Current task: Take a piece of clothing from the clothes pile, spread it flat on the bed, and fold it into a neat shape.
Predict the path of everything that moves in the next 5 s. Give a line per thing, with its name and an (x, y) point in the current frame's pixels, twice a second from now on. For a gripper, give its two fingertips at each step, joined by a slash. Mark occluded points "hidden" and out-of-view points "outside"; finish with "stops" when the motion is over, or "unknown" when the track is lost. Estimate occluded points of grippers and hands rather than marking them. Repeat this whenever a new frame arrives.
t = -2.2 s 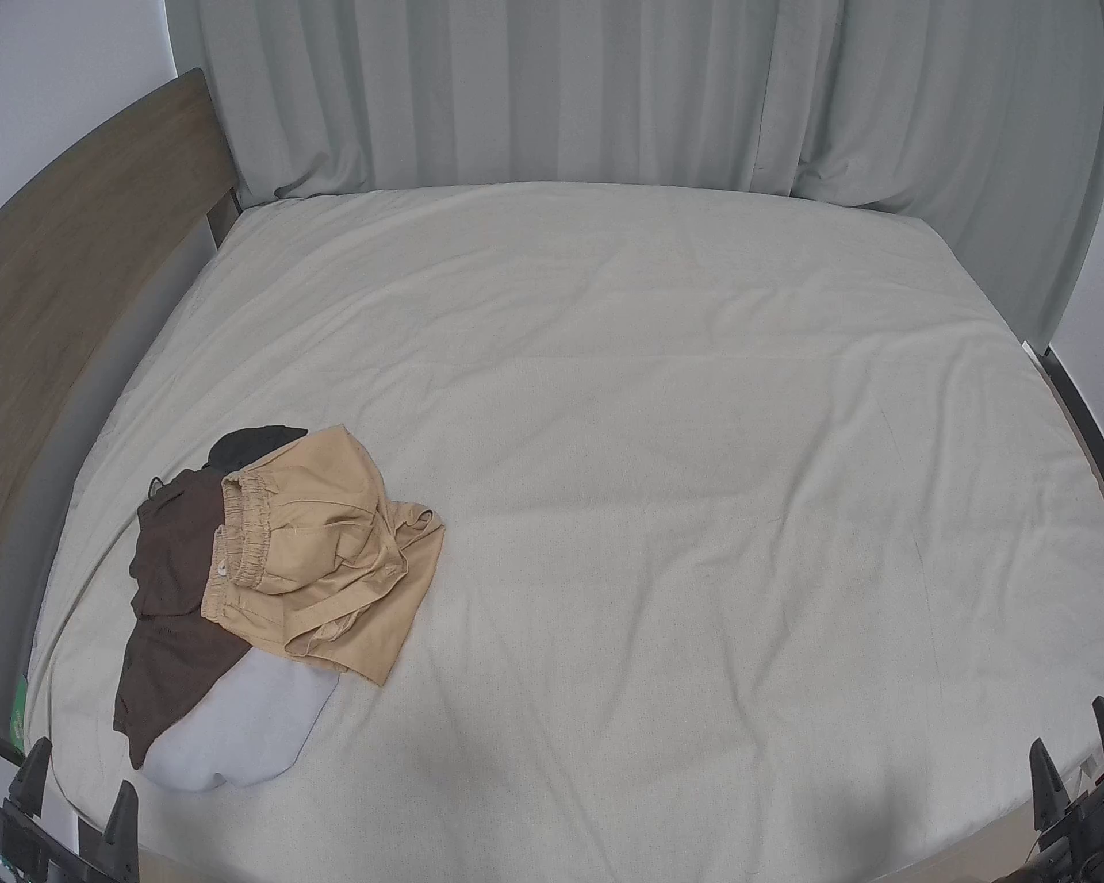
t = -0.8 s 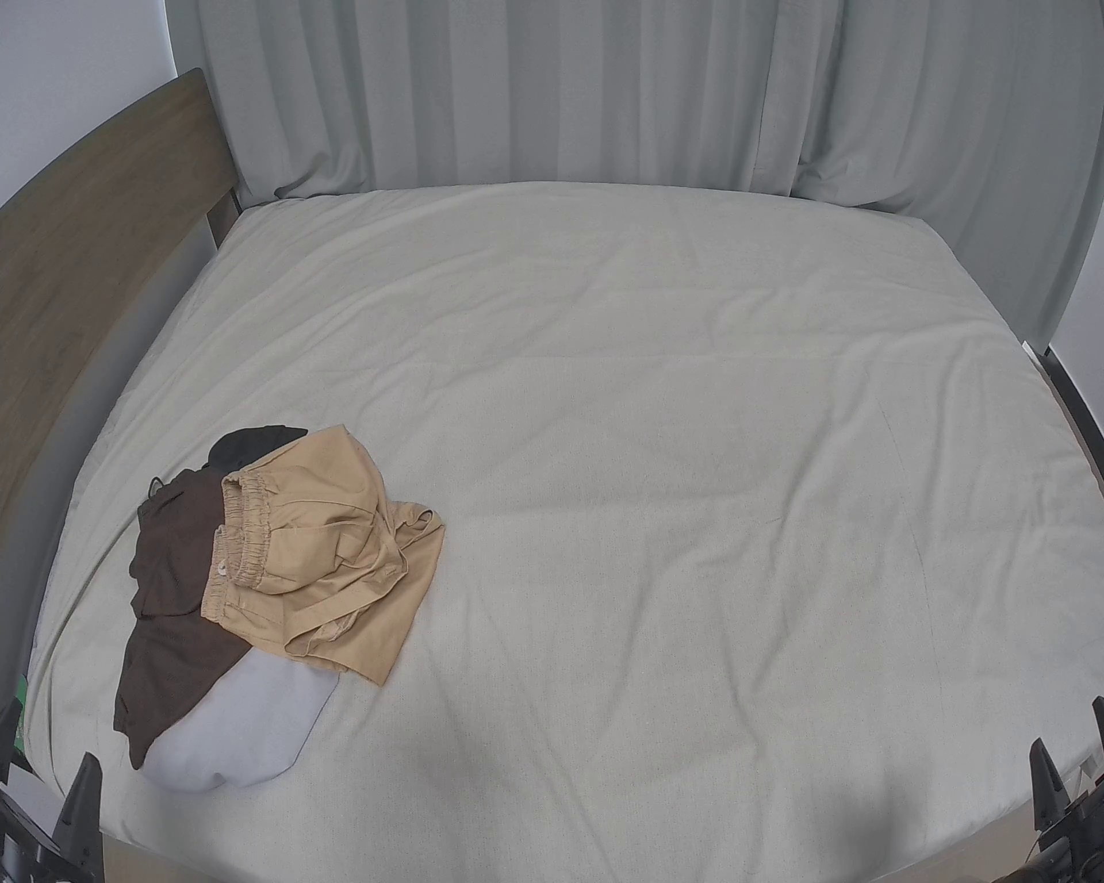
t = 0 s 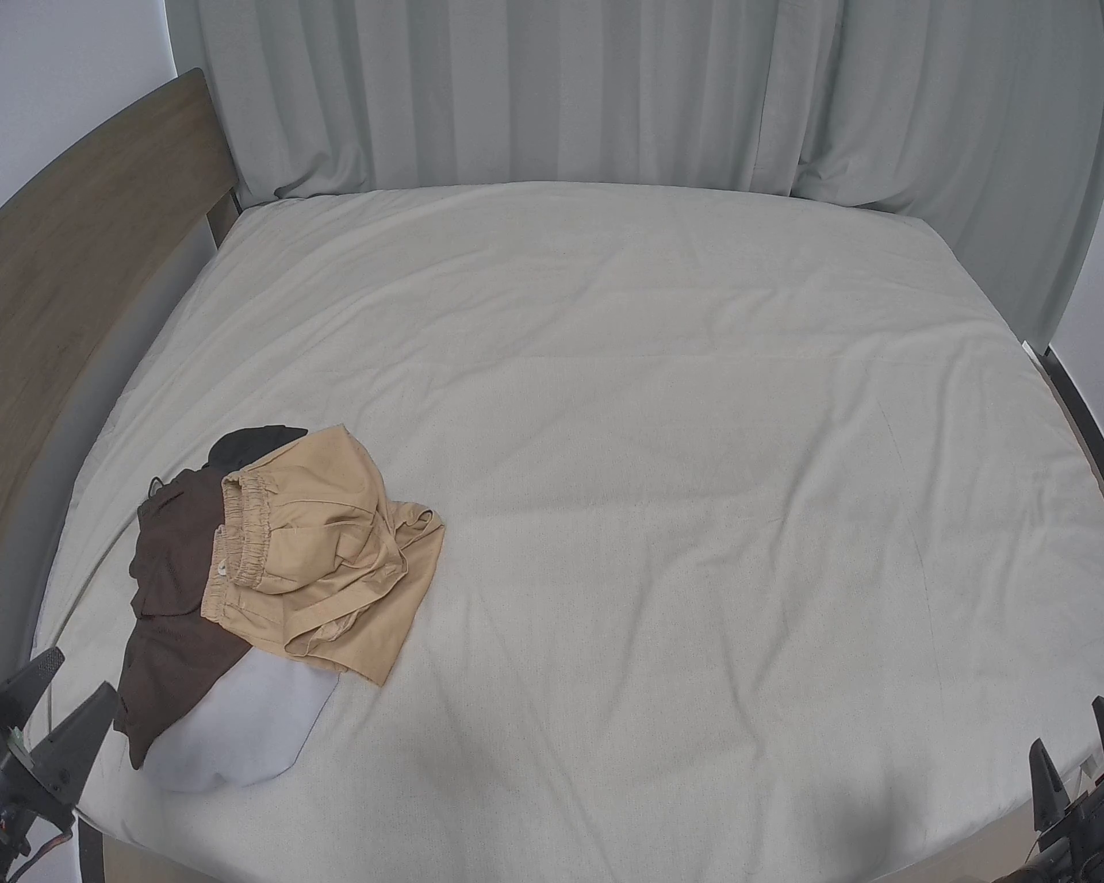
robot's left gripper: (62, 654)/(112, 691) (112, 610)/(170, 628) (142, 571)/(199, 572) (171, 564)/(226, 560) (180, 548)/(229, 538) (204, 543)/(252, 534) (226, 540)/(272, 530) (248, 534)/(291, 519) (260, 536)/(303, 521) (269, 533)/(307, 520) (290, 533)/(292, 533)

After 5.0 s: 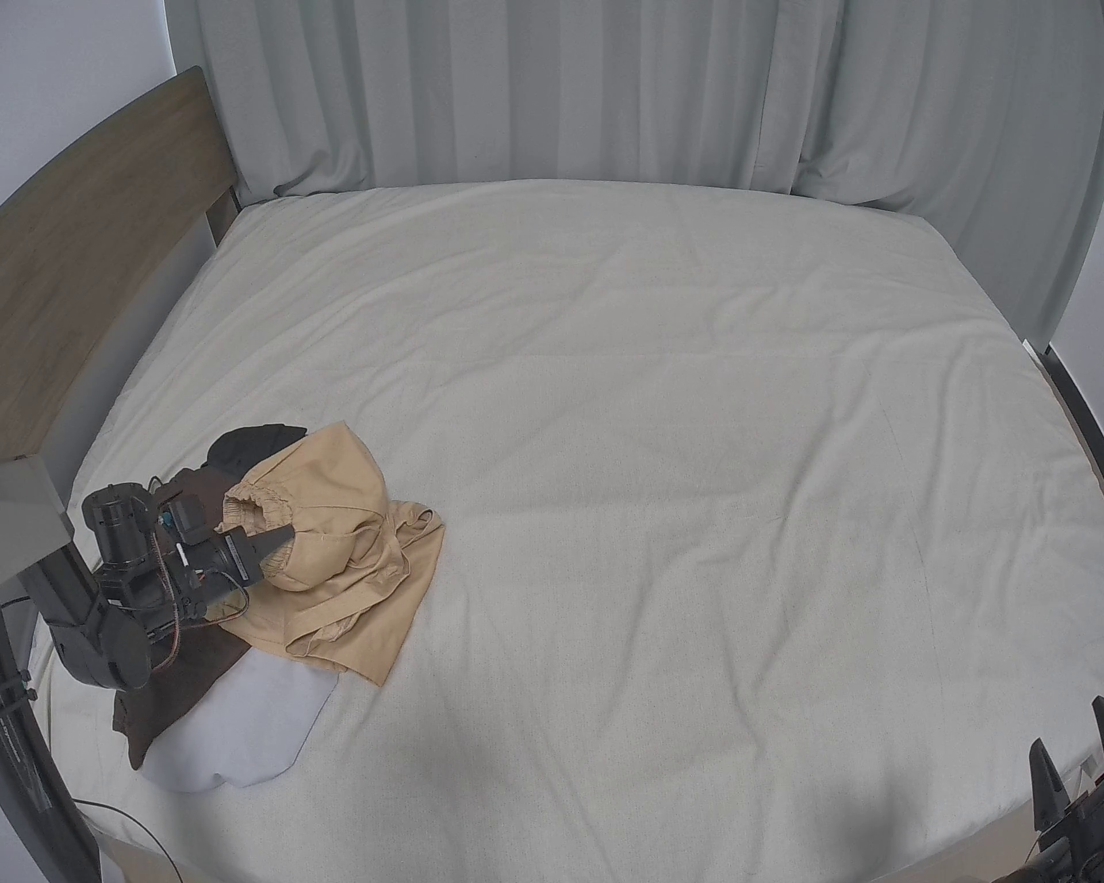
tan shorts: (326, 555) (328, 555) (328, 555) (329, 555) (331, 556) (337, 558) (345, 561) (354, 564) (359, 559) (379, 542) (409, 557)
robot's left gripper: (290, 533)/(292, 533) (285, 540)/(292, 537) (284, 546)/(325, 532) (303, 540)/(306, 539) (301, 528)/(303, 527) (296, 524)/(298, 523) (295, 546)/(297, 546) (323, 525)/(325, 524) (305, 470)/(307, 468) (296, 409)/(297, 404) (280, 314)/(279, 308)

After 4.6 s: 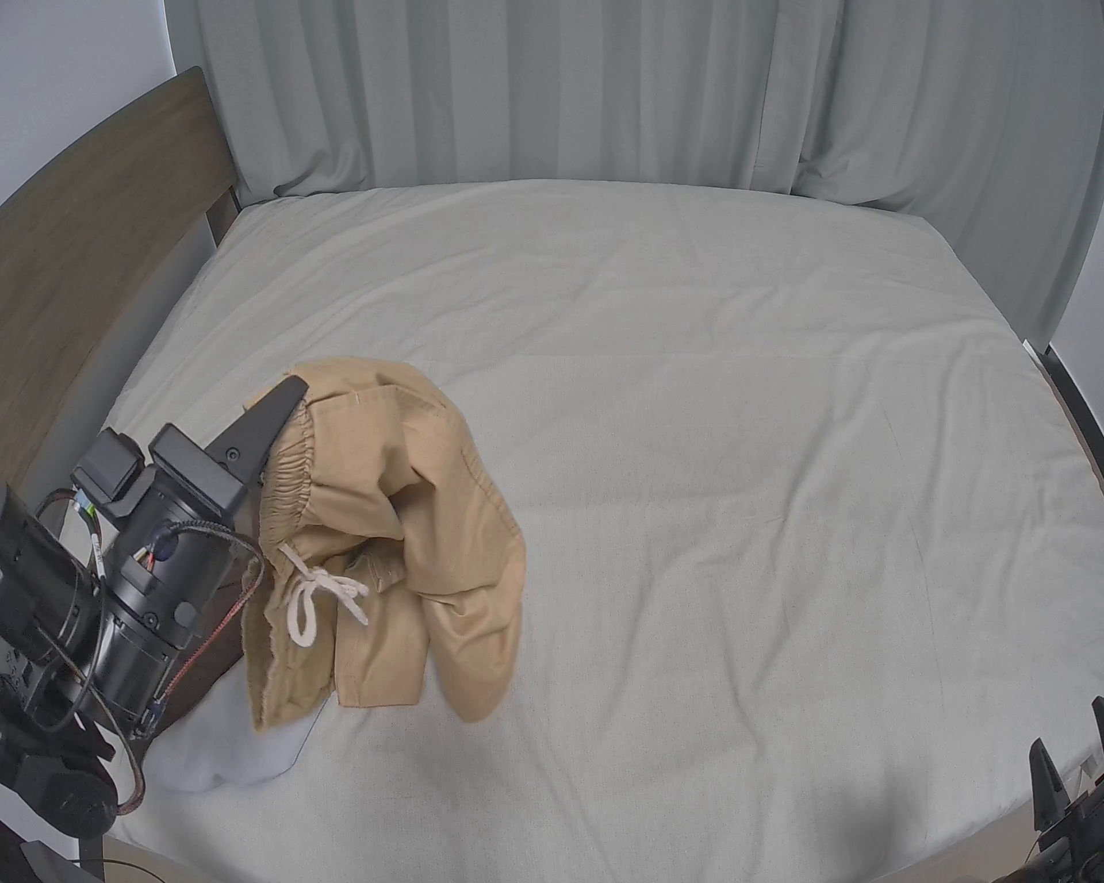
tan shorts: (383, 538) (415, 562) (447, 585) (586, 629) (825, 621) (624, 669) (603, 669) (585, 671) (576, 679) (569, 687) (565, 687)
robot's left gripper: (297, 392)/(298, 387) (273, 306)/(272, 300) (383, 453)/(385, 450) (753, 594)/(759, 593) (802, 331)/(808, 324) (597, 518)/(602, 517) (477, 529)/(481, 529) (397, 564)/(401, 566) (359, 596)/(363, 598) (355, 607)/(358, 609) (343, 606)/(347, 608)
robot's right gripper: (1039, 740)/(1097, 699) (1039, 740)/(1097, 699) (1039, 740)/(1097, 699) (1039, 740)/(1097, 699) (1039, 740)/(1097, 699) (1039, 740)/(1097, 699) (1039, 740)/(1097, 699) (1039, 740)/(1097, 699) (1037, 741)/(1096, 699) (1036, 742)/(1096, 699) (1069, 718)/outside

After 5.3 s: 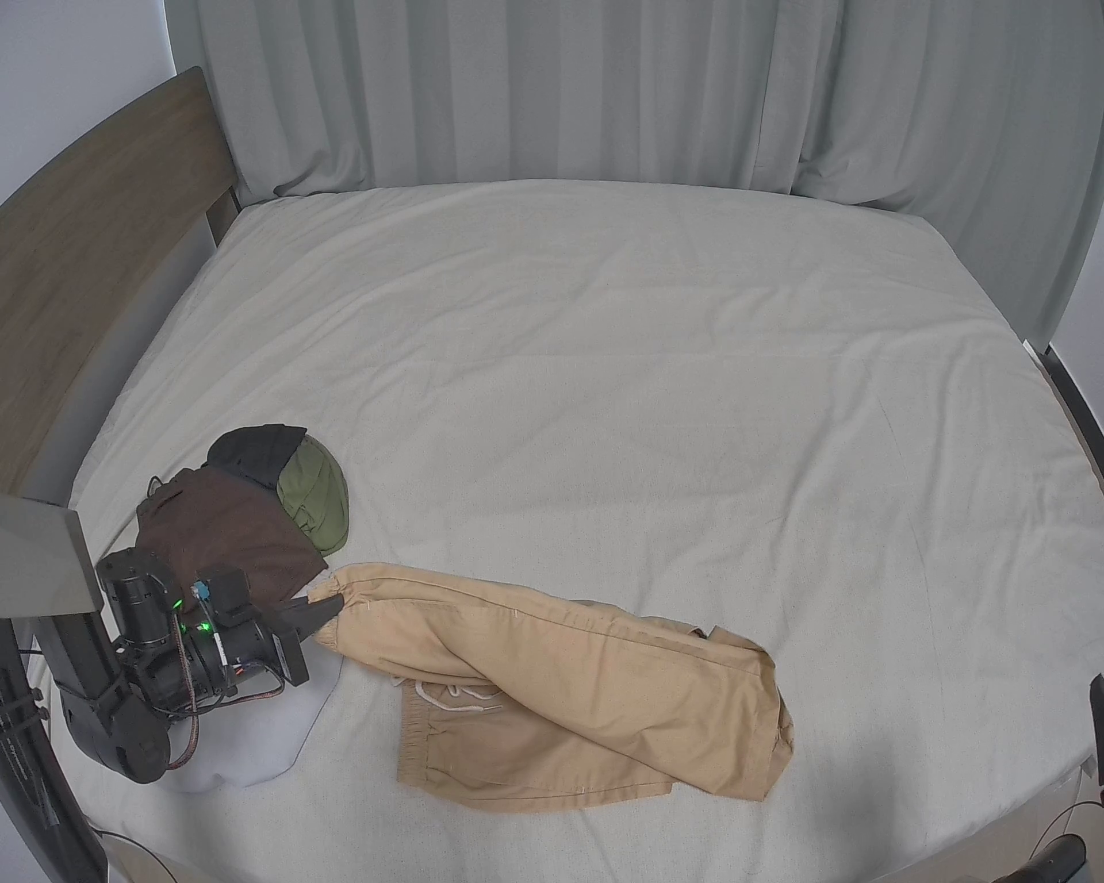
robot's left gripper: (337, 599)/(340, 601) (343, 599)/(346, 601) (352, 606)/(356, 608) (364, 613)/(367, 615) stops
robot's right gripper: (1099, 675)/outside (1030, 680)/(1080, 608) (977, 690)/(1019, 611) (961, 672)/(989, 595) (909, 642)/(926, 587) (857, 664)/(884, 626) (818, 677)/(853, 645) (781, 685)/(824, 663) (760, 696)/(805, 680) (744, 675)/(790, 665) (762, 678)/(764, 678)

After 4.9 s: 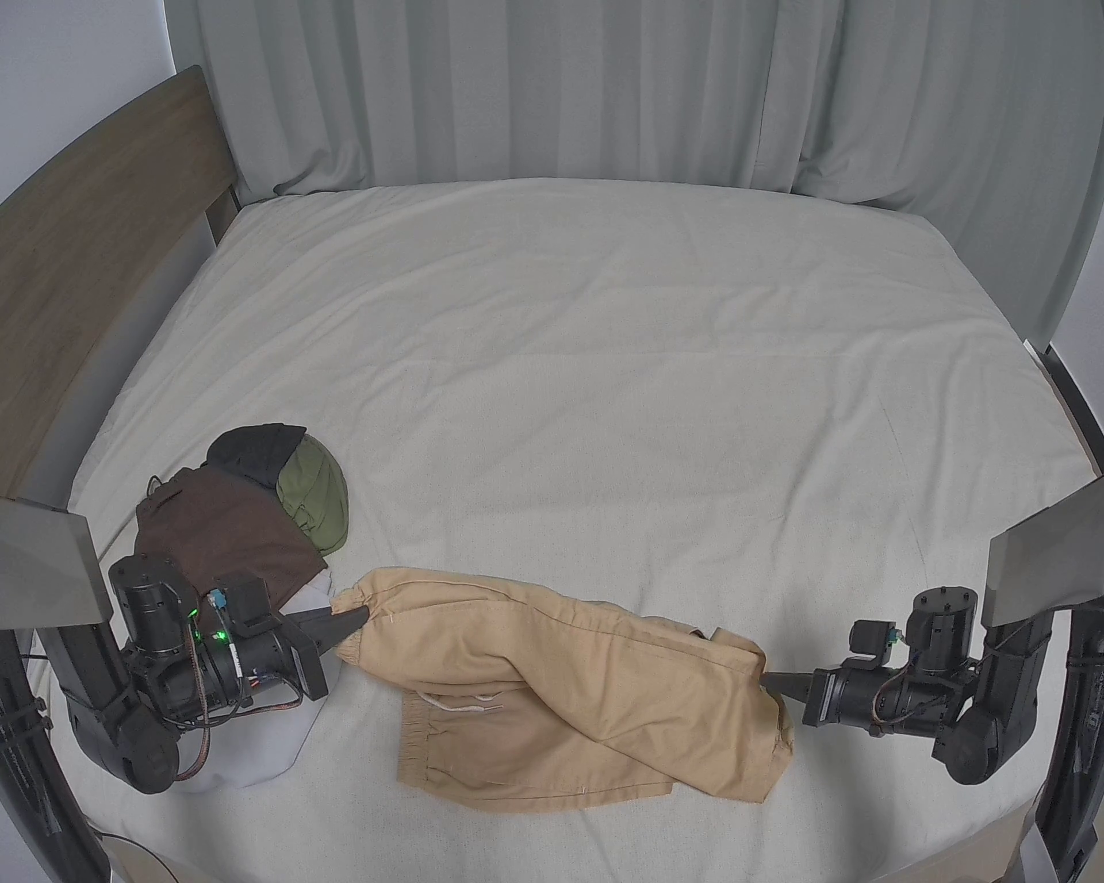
robot's right gripper: (762, 675)/(766, 674) (770, 673)/(772, 672) (790, 658)/(794, 658) (740, 673)/(789, 662) (760, 673)/(762, 672) (786, 654)/(787, 653) (813, 626)/(813, 625) (807, 631)/(809, 631) (769, 655)/(791, 650) (743, 648)/(772, 643) (742, 635)/(771, 631)

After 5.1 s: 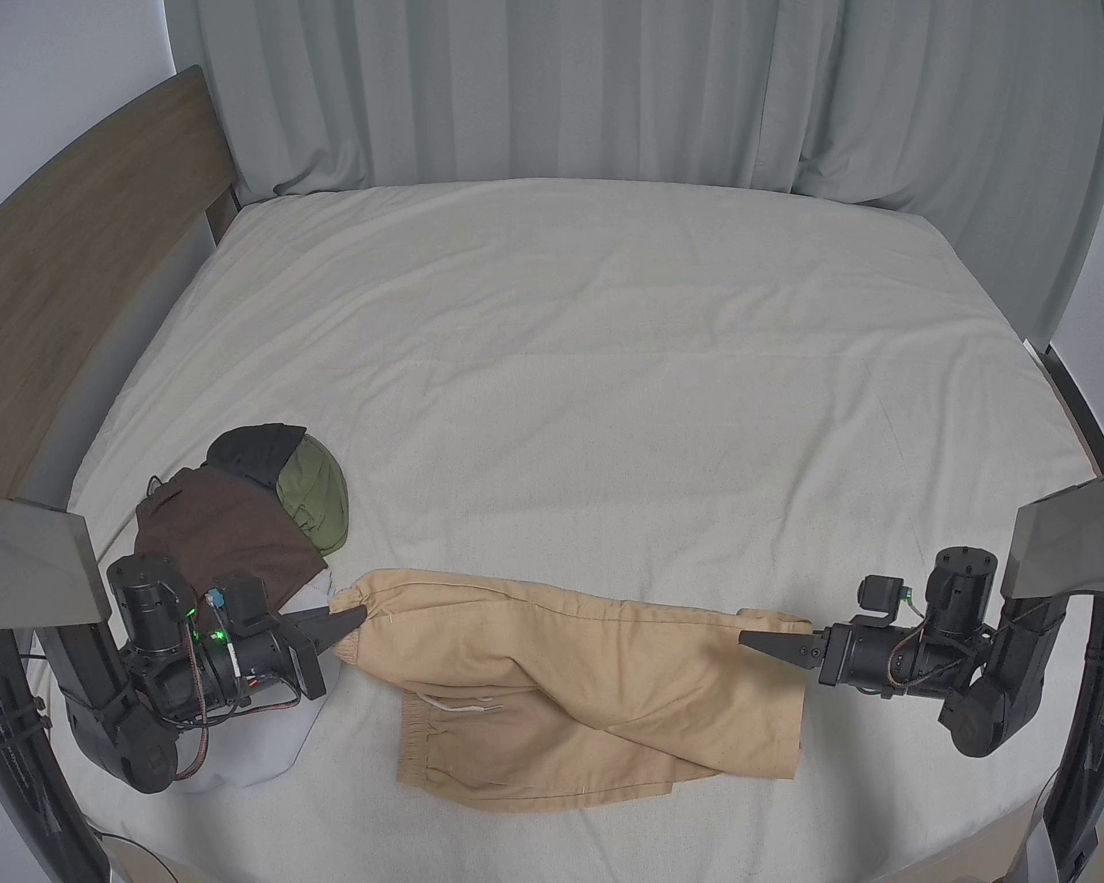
tan shorts: (569, 683) (569, 683) (569, 681) (569, 681) (569, 677) (567, 665) (564, 646) (564, 632) (566, 617) (571, 606) (575, 599)
robot's left gripper: (361, 611)/(365, 613) (361, 611)/(365, 613) (363, 611)/(367, 613) (362, 610)/(366, 612) (361, 605)/(364, 607) (355, 556)/(359, 558) (347, 513)/(350, 514) (341, 491)/(344, 492) (334, 468)/(337, 469) (334, 469)/(337, 470) (332, 479)/(335, 480)
robot's right gripper: (743, 633)/(771, 630) (756, 625)/(758, 624) (750, 620)/(759, 619) (733, 621)/(765, 614) (749, 616)/(750, 615) (762, 583)/(764, 582) (775, 549)/(777, 548) (783, 526)/(784, 525) (794, 507)/(796, 507) (799, 473)/(801, 473) (804, 453)/(805, 453)

